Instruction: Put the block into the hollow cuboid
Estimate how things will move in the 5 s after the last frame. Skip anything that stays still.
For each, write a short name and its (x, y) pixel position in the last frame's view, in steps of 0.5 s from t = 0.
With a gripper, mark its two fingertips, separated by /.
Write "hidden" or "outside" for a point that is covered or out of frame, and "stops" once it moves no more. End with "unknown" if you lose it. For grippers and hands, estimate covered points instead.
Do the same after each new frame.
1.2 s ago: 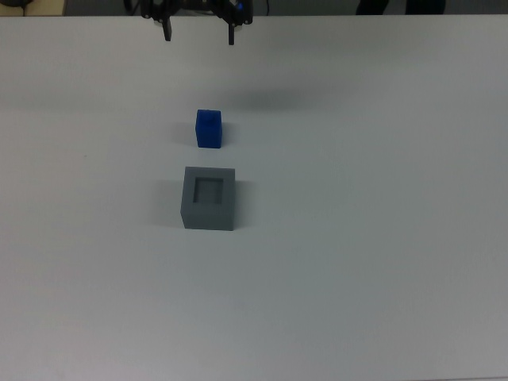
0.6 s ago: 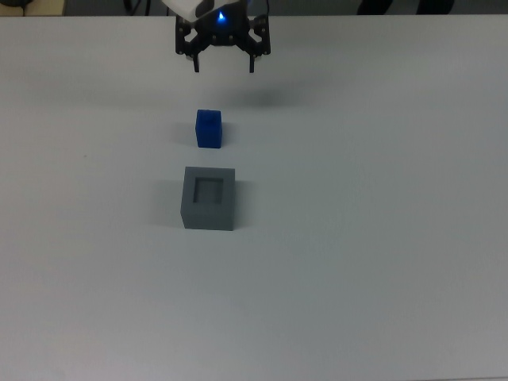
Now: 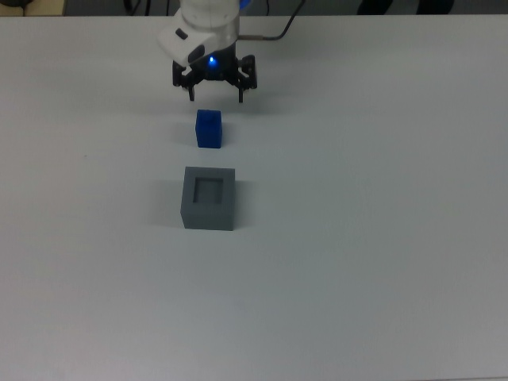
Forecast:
blue block: (209, 129) (208, 129) (204, 129) (199, 131) (198, 167) (200, 178) (200, 176) (201, 176) (201, 178) stops
gripper: (195, 98)/(240, 100) (194, 116)/(227, 118) (194, 121)/(218, 122) (184, 111)/(212, 112) (183, 167)/(212, 168) (186, 164)/(214, 166) (187, 164)/(214, 166) (187, 164)/(215, 166) (187, 164)/(215, 166) (187, 169)/(215, 171) (188, 169)/(215, 171)

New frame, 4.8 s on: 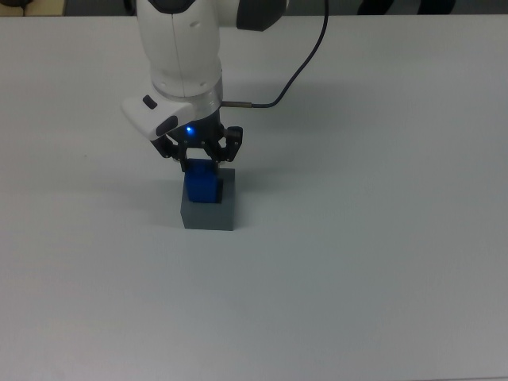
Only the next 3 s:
blue block: (202, 181) (204, 181) (212, 178) stops
gripper: (188, 169)/(215, 171) (190, 169)/(217, 171) (197, 167)/(227, 169) (176, 126)/(230, 131) (168, 51)/(227, 57) (169, 48)/(227, 55) unknown

